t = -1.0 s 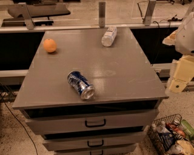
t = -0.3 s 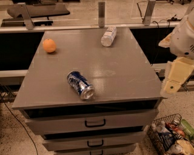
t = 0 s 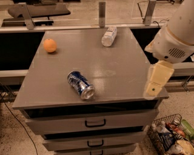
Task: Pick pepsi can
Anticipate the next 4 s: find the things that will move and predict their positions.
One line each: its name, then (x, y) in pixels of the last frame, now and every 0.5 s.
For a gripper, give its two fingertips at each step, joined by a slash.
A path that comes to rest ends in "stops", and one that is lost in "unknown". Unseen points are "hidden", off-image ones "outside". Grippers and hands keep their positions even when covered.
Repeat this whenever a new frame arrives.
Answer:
blue pepsi can: (81, 85) (81, 85) (81, 85) (81, 85) (81, 85) (79, 84) (80, 79) (82, 66) (80, 55)
robot gripper: (149, 98)/(149, 86) (114, 95)/(115, 84) (88, 98)/(92, 85) (72, 101)/(81, 85) (67, 99)/(82, 81) (71, 93)/(81, 81) (74, 85)/(82, 76) (76, 72)/(83, 64) (74, 62)/(80, 54)

